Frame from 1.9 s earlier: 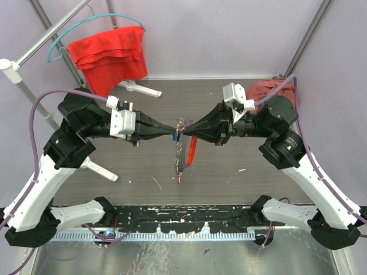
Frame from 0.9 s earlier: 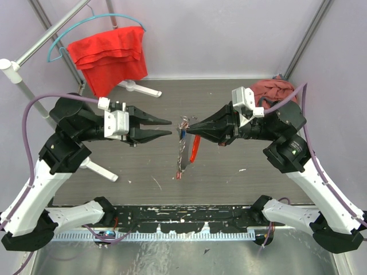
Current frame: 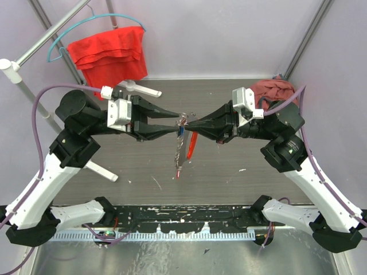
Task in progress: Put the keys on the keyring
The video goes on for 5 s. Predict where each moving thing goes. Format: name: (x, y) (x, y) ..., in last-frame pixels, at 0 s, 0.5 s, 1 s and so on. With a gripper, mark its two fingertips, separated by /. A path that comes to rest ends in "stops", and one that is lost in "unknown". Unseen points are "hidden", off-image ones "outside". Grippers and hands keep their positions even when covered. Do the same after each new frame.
metal keyring holder with red handle: (186, 141) (186, 138) (186, 137) (189, 136) (185, 140) (188, 143) (180, 147) (181, 147) (183, 147) stops
key with blue head: (181, 131) (182, 128) (181, 129) (182, 127) (183, 131) (186, 141) hidden (178, 144) (179, 144) (179, 143) (182, 141)
key with red head: (178, 174) (177, 170) (177, 170) (179, 166) (174, 167) (183, 168) (171, 175) (172, 169) (180, 170) (180, 173) (181, 176)
robot's left gripper: (180, 116)/(180, 128) (184, 119)/(184, 126) (185, 120)/(185, 124) (185, 121)/(185, 121) (184, 128)/(184, 128) (187, 134)/(187, 134) (180, 134)/(180, 134) (182, 136)/(182, 136) (183, 136)/(183, 136) (183, 136)/(183, 136) (177, 128)/(177, 135)
robot's right gripper: (186, 125)/(186, 125) (186, 122)/(186, 122) (186, 122)/(186, 122) (186, 122)/(186, 121) (190, 128)/(191, 120) (187, 137)/(187, 130) (190, 143)/(191, 137) (186, 139)/(187, 133) (184, 141)/(185, 135) (184, 138)/(184, 138) (185, 137)/(185, 137)

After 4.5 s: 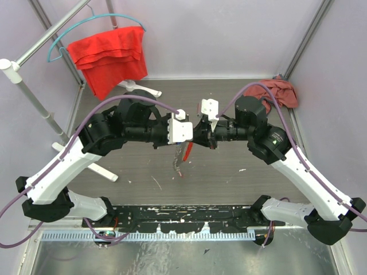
metal keyring holder with red handle: (183, 147) (185, 147) (187, 147) (188, 145) (189, 144) (190, 143) (191, 143) (193, 142) (194, 142) (194, 142) (189, 144)
key with blue head: (179, 143) (182, 141) (184, 139) (185, 136) (185, 137) (186, 134) (187, 133) (189, 132) (189, 132) (189, 133) hidden
key with red head: (180, 173) (181, 176) (183, 179) (183, 177) (185, 173) (184, 172) (186, 172) (188, 172) (189, 173) (188, 173) (183, 172)
robot's left gripper: (183, 136)/(183, 136) (176, 127)/(177, 135) (181, 128)/(182, 137) (184, 127)/(185, 137) (185, 130)/(185, 133) (185, 130)/(185, 130) (186, 129)/(186, 129) (187, 127)/(188, 128) (188, 126)/(190, 133) (191, 127)/(192, 131) (192, 130)/(192, 130)
robot's right gripper: (184, 138)/(184, 138) (185, 137)/(185, 137) (187, 135)/(187, 135) (188, 131)/(188, 131) (189, 131)/(189, 131) (189, 131)/(189, 131) (192, 130)/(192, 130) (192, 126)/(192, 126) (193, 127)/(193, 127) (193, 128)/(193, 128) (193, 132)/(193, 128)

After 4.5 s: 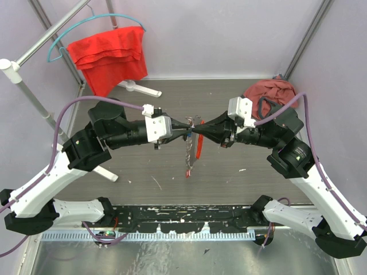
metal keyring holder with red handle: (194, 142) (189, 144) (183, 146) (177, 148) (175, 149) (177, 149) (179, 150) (180, 150) (180, 150) (182, 148) (185, 144)
key with blue head: (189, 133) hidden hidden hidden hidden hidden hidden hidden hidden hidden (182, 136)
key with red head: (188, 173) (183, 171) (177, 170) (169, 169) (163, 170) (168, 170) (174, 172) (178, 174) (177, 177) (180, 177) (179, 172)
robot's left gripper: (191, 128)/(192, 131) (192, 130)/(192, 130) (181, 130)/(181, 130) (174, 135)/(174, 135) (173, 137)/(173, 137) (176, 139)/(176, 139) (178, 138)/(178, 138) (178, 139)/(178, 139) (179, 139)/(179, 139) (179, 135)/(180, 138) (172, 123)/(175, 136)
robot's right gripper: (192, 128)/(192, 128) (193, 133)/(194, 128) (195, 138)/(196, 131) (194, 146)/(195, 140) (189, 143)/(191, 136) (183, 142)/(184, 135) (182, 143)/(183, 137) (181, 143)/(182, 137) (181, 142)/(181, 138) (182, 137)/(182, 137) (184, 130)/(184, 130)

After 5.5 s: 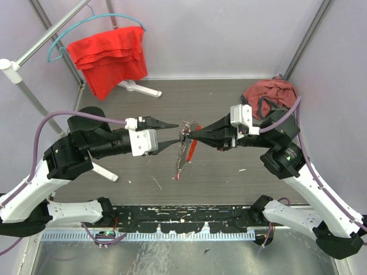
metal keyring holder with red handle: (187, 146) (187, 147) (190, 148) (190, 148) (192, 149) (196, 149) (194, 145) (192, 142) (191, 144) stops
key with blue head: (184, 139) (185, 140) (186, 141) (186, 141) (187, 141) (189, 141) (190, 136) (187, 133) (187, 131) (187, 133) (190, 136)
key with red head: (177, 175) (178, 178) (181, 179) (182, 180) (183, 180) (190, 181) (180, 179) (184, 174) (184, 174) (185, 178) (188, 177)
robot's left gripper: (179, 127)/(181, 139) (184, 131)/(185, 140) (185, 134)/(185, 138) (185, 134)/(186, 141) (186, 137)/(186, 138) (187, 136)/(187, 136) (189, 133)/(189, 133) (187, 130)/(187, 136) (186, 130)/(187, 137) (190, 128)/(191, 135) (193, 133)/(193, 133)
robot's right gripper: (188, 134)/(188, 134) (188, 136)/(188, 136) (190, 137)/(190, 136) (190, 137)/(190, 137) (191, 137)/(191, 137) (192, 136)/(192, 136) (193, 129)/(193, 129) (192, 127)/(192, 127) (192, 130)/(192, 130) (192, 132)/(192, 132) (193, 133)/(193, 133)

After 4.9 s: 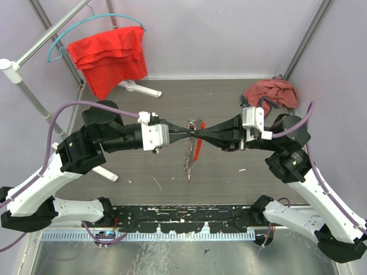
metal keyring holder with red handle: (194, 145) (187, 146) (181, 148) (179, 148) (178, 149) (178, 150) (177, 151) (178, 150) (179, 149) (184, 149) (189, 149)
key with blue head: (190, 136) hidden hidden hidden hidden hidden hidden hidden (178, 140) (182, 140) (185, 140)
key with red head: (189, 176) (183, 177) (177, 177) (175, 177) (175, 177) (173, 178) (169, 178) (169, 181) (168, 185) (176, 183) (183, 180)
robot's left gripper: (193, 132)/(193, 133) (192, 134)/(192, 134) (181, 135)/(181, 135) (176, 136)/(176, 136) (177, 138)/(177, 138) (177, 139)/(177, 139) (178, 139)/(178, 139) (177, 139)/(177, 139) (171, 129)/(172, 138) (178, 129)/(180, 140) (183, 132)/(184, 138)
robot's right gripper: (193, 133)/(193, 133) (195, 134)/(196, 125) (191, 139)/(192, 130) (184, 143)/(185, 135) (181, 142)/(182, 134) (180, 143)/(180, 136) (179, 141)/(180, 136) (179, 139)/(179, 139) (181, 135)/(181, 135) (187, 135)/(187, 135) (189, 136)/(189, 136)

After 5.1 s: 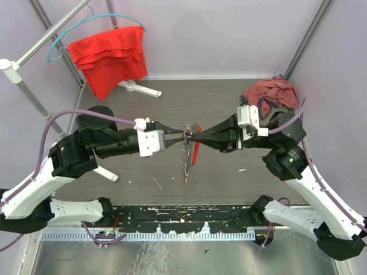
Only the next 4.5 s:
metal keyring holder with red handle: (191, 149) (190, 149) (192, 148) (192, 149) (191, 149) (192, 148) (194, 145) (195, 142) (194, 145) (193, 147)
key with blue head: (186, 140) (190, 142) (187, 142) (189, 142) (191, 142) (191, 140) (190, 136) (189, 133) (189, 135) (188, 140)
robot's left gripper: (184, 133)/(185, 138) (187, 136)/(187, 136) (187, 133)/(188, 139) (187, 135)/(188, 138) (188, 137)/(188, 137) (189, 136)/(189, 136) (189, 134)/(189, 134) (183, 128)/(185, 136) (186, 126)/(188, 136) (192, 131)/(193, 137)
robot's right gripper: (190, 136)/(190, 136) (191, 136)/(191, 136) (192, 136)/(192, 136) (192, 136)/(192, 136) (192, 136)/(192, 136) (193, 132)/(193, 132) (191, 129)/(191, 129) (194, 127)/(194, 127) (193, 132)/(193, 132) (193, 134)/(193, 134)

